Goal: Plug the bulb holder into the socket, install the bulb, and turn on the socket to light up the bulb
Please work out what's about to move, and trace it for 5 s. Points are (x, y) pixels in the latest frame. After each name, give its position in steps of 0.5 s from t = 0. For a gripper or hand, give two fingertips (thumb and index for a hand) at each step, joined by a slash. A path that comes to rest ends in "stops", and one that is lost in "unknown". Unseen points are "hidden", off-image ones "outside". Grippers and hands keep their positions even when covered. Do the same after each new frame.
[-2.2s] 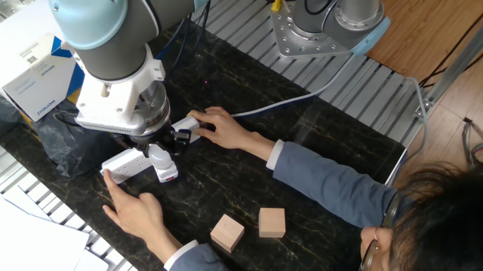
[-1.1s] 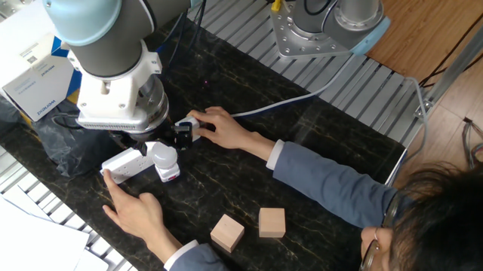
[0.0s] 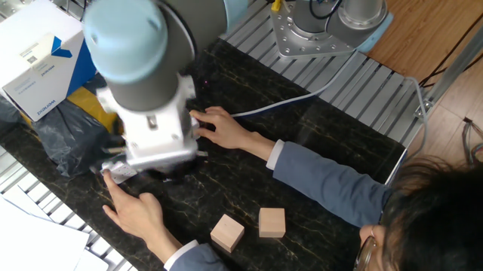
gripper: (179, 178)/(179, 178) (187, 183)/(187, 183) (189, 181)/(188, 181) (184, 178)/(183, 178) (179, 175)/(179, 175) (178, 173)/(178, 173) (177, 168)/(177, 168) (176, 165)/(175, 165) (176, 165)/(176, 165) (177, 167)/(176, 167) (180, 169)/(179, 169)

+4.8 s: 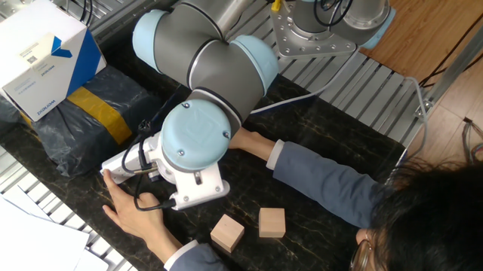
hand on the right: (194, 131)/(189, 113) (194, 131)/(189, 113) (194, 131)/(189, 113) (194, 131)/(189, 113) (201, 129)/(189, 113) (201, 129)/(189, 113) (201, 129)/(188, 113) (201, 129)/(189, 114) (202, 129)/(191, 114) (203, 129)/(193, 114) (206, 130)/(198, 116)
gripper: (178, 168)/(178, 168) (183, 171)/(182, 171) (190, 170)/(190, 170) (203, 158)/(203, 158) (213, 152)/(213, 152) (218, 157)/(213, 158) (218, 152)/(215, 152) (208, 143)/(208, 143) (205, 146)/(205, 146) (204, 144)/(203, 144) (211, 155)/(211, 155)

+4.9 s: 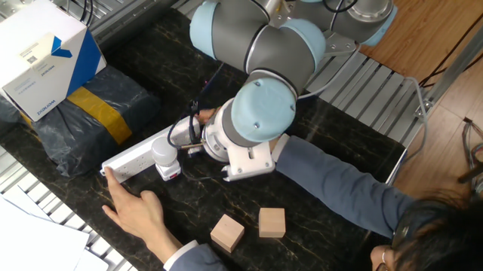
hand on the right: (205, 129)/(196, 116) (211, 130)/(203, 117) (216, 131)/(210, 118) stops
gripper: (210, 151)/(209, 151) (212, 157)/(211, 157) (220, 158)/(219, 158) (217, 151)/(217, 151) (209, 148)/(209, 148) (199, 146)/(198, 146) (194, 142)/(193, 142) stops

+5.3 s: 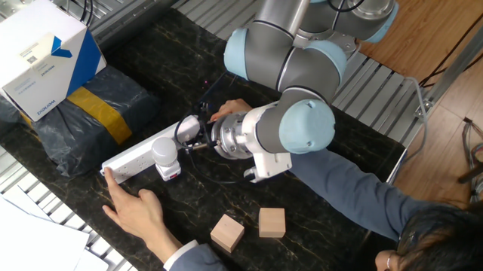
white light bulb: (164, 151) (164, 151) (164, 151) (164, 149) (165, 147) (163, 143) stops
white bulb holder: (168, 168) (168, 168) (168, 168) (168, 166) (169, 164) (166, 160) stops
white power strip: (151, 150) (151, 149) (151, 149) (151, 148) (151, 146) (150, 142) stops
hand on the left: (140, 191)/(107, 167) (140, 191)/(107, 167) (140, 190)/(107, 167) (140, 190)/(107, 167) (141, 188)/(108, 165) (145, 187)/(119, 169) (148, 186)/(130, 174) (147, 188)/(129, 175) (144, 198)/(128, 181) (158, 226)/(143, 218) outside
hand on the right: (217, 131)/(211, 119) (217, 131)/(211, 119) (217, 131)/(211, 119) (217, 131)/(211, 118) (217, 131)/(211, 117) (217, 130)/(212, 115) (217, 129)/(212, 115) (218, 129)/(211, 115) (219, 130)/(213, 114) (230, 132)/(230, 109) (309, 182)/(308, 168)
gripper: (192, 139)/(192, 139) (190, 138)/(190, 138) (188, 132)/(187, 132) (187, 129)/(187, 129) (188, 126)/(187, 126) (188, 121)/(187, 121) (194, 127)/(194, 127) (206, 139)/(206, 139) (219, 144)/(218, 145) (221, 143)/(220, 143) (215, 133)/(214, 133)

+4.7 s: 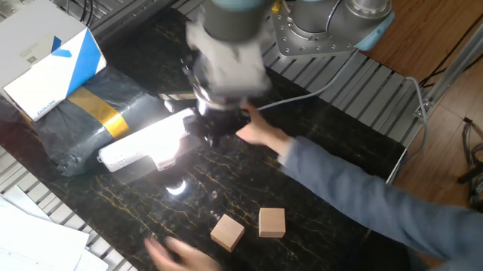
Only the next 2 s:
hand on the right: (236, 133)/(241, 106) (358, 215)/(353, 210) (359, 223)/(352, 212) stops
gripper: (216, 141)/(216, 141) (211, 126)/(211, 126) (208, 117)/(207, 117) (209, 99)/(208, 99) (199, 110)/(198, 110)

